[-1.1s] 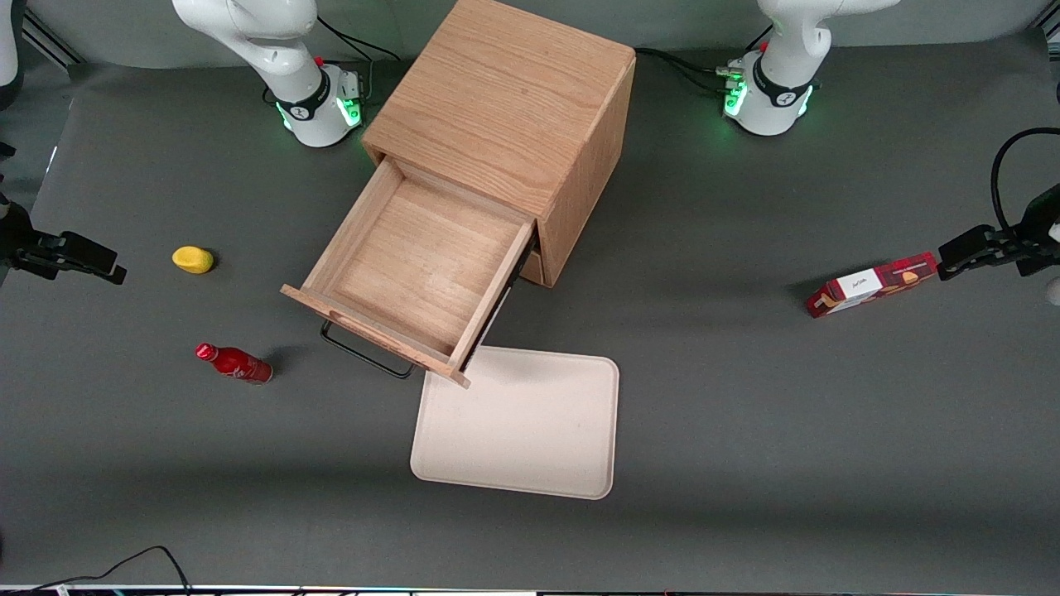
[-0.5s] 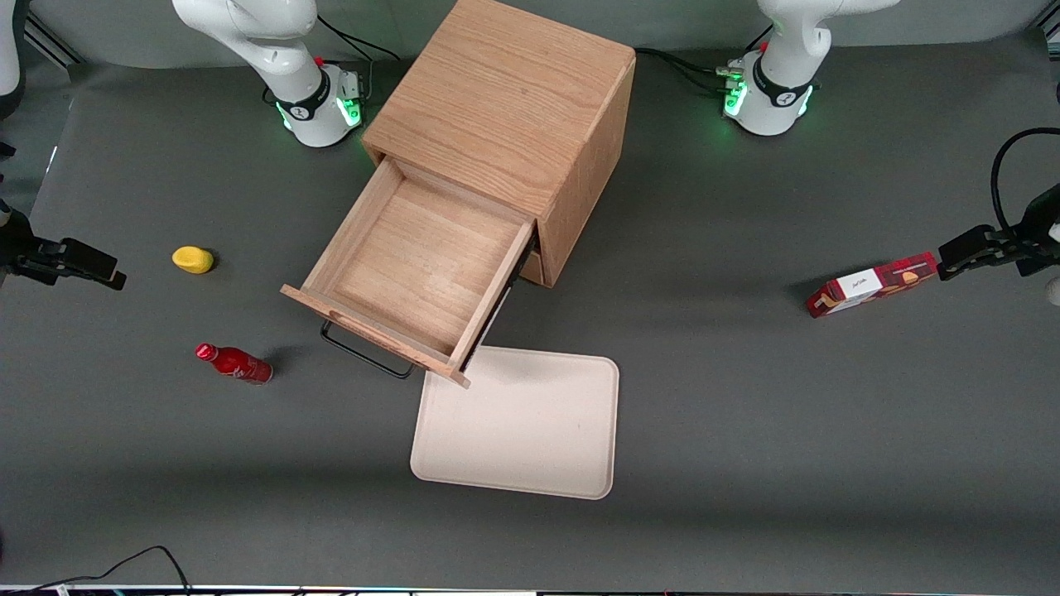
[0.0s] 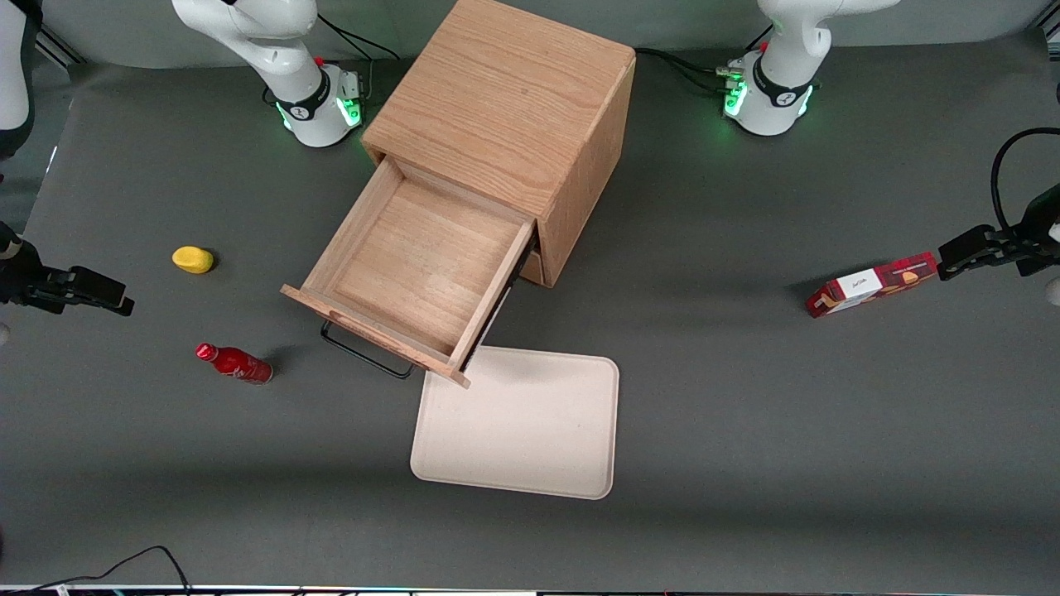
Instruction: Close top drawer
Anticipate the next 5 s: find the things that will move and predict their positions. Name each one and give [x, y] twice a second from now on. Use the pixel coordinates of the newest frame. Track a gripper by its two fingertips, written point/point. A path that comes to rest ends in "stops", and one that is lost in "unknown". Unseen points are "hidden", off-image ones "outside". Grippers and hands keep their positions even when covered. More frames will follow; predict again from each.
wooden top drawer: [421, 267] [421, 267] [421, 267] [421, 267] [421, 267] [421, 267] [421, 267] [424, 262] [430, 253] [437, 242] [446, 225]
gripper: [67, 307]/[130, 309] [97, 341]/[162, 331] [173, 390]/[234, 370] [258, 402]/[309, 372] [294, 396]/[336, 358] [310, 391]/[346, 350] [328, 383]/[360, 342] [338, 382]/[368, 342] [349, 375]/[378, 336] [365, 365]/[393, 325] [373, 346]/[400, 304]

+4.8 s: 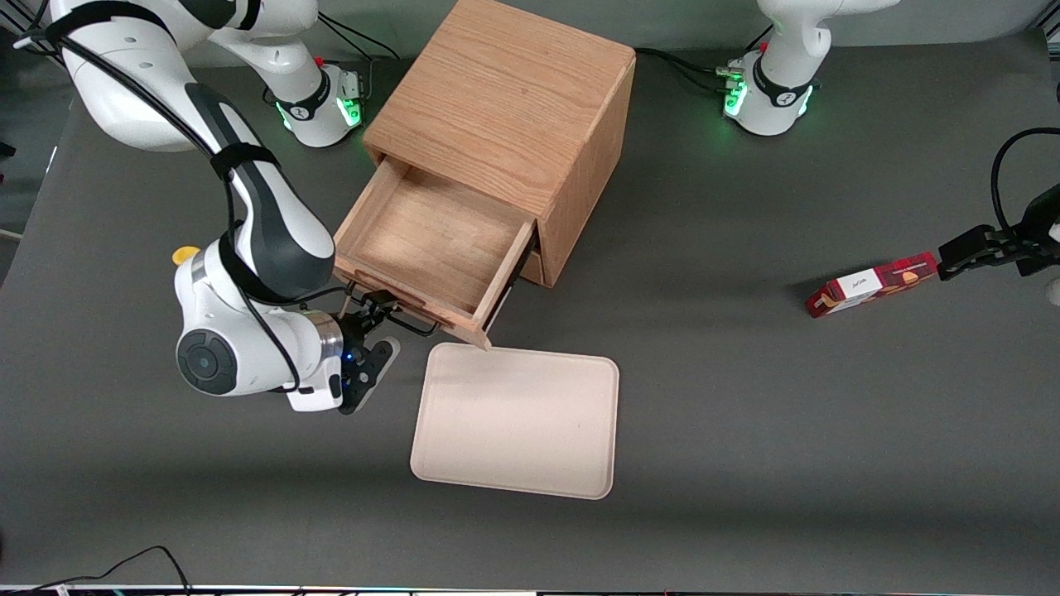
wooden top drawer: [442, 232] [452, 213] [462, 194] [474, 172] [484, 151] stops
gripper: [371, 352]/[398, 310] [382, 332]/[409, 290] [393, 309]/[420, 268] [409, 286]/[436, 245] [421, 265]/[448, 225] [433, 255]/[461, 215] [434, 254]/[461, 214] [430, 259]/[459, 219] [417, 267]/[448, 226] [389, 282]/[428, 245] [281, 306]/[337, 289]

